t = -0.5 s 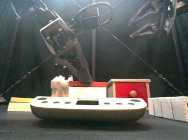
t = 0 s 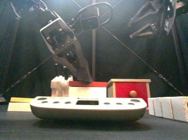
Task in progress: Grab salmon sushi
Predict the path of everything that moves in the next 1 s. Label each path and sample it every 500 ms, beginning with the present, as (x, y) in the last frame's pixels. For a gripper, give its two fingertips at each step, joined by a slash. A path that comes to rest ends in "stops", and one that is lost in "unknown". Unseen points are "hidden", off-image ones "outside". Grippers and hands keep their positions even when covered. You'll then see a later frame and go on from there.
robot's left gripper: (95, 84)/(92, 79) (94, 90)/(91, 87) (94, 93)/(90, 91)

